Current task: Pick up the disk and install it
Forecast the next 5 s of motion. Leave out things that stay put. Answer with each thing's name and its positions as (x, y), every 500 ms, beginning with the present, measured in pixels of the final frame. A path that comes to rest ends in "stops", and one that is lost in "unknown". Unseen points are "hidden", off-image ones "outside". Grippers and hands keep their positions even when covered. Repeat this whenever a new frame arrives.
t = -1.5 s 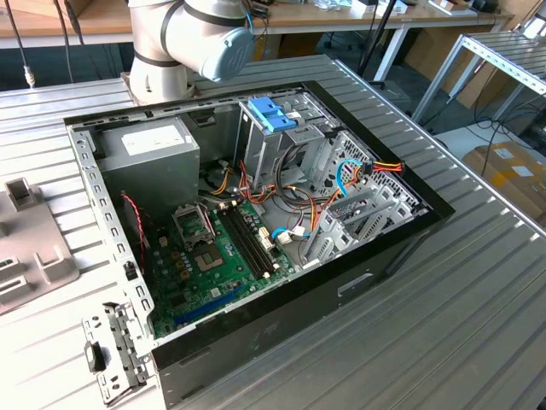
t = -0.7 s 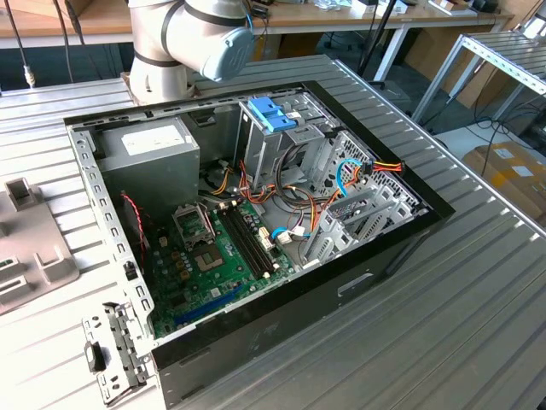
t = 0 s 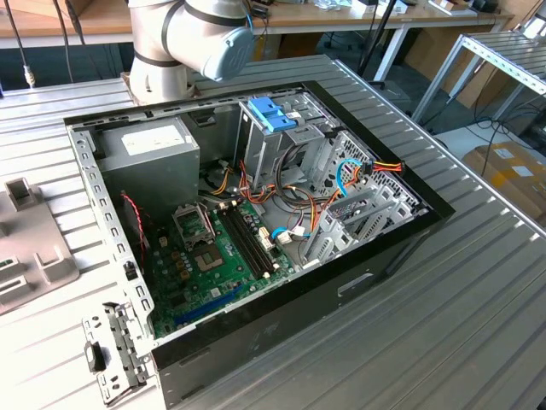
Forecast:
hard disk in blue caddy: (1, 91) (1, 90) (2, 89) (3, 88) (4, 87) (4, 86) (5, 85) (5, 84) stops

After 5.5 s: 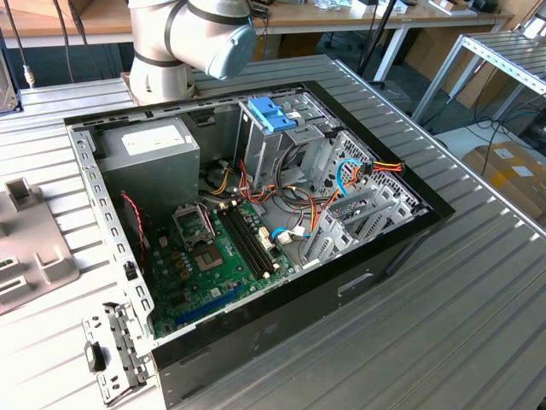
hard disk in blue caddy: (8, 79) (8, 78) (9, 76) (9, 75) (10, 74) (11, 73) (12, 73) (13, 72) stops

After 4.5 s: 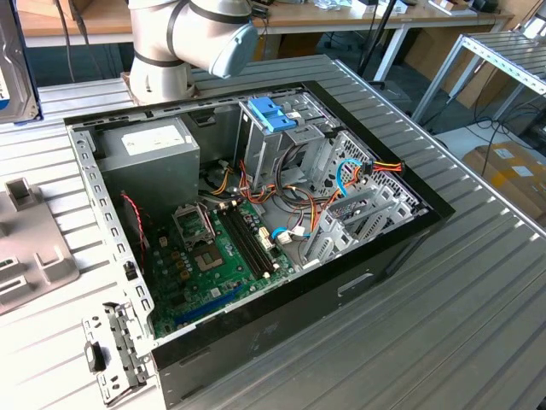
hard disk in blue caddy: (15, 71) (16, 71) (18, 70) (19, 70) (20, 70) (21, 70) (22, 70) (24, 71) stops

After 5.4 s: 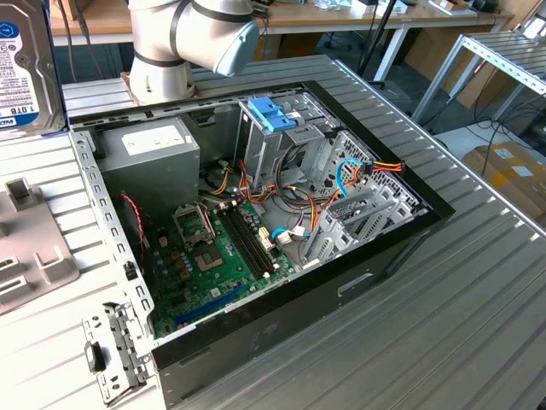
hard disk in blue caddy: (29, 72) (30, 72) (31, 73) (32, 73) (34, 74) (35, 74) (36, 74) (37, 75) stops

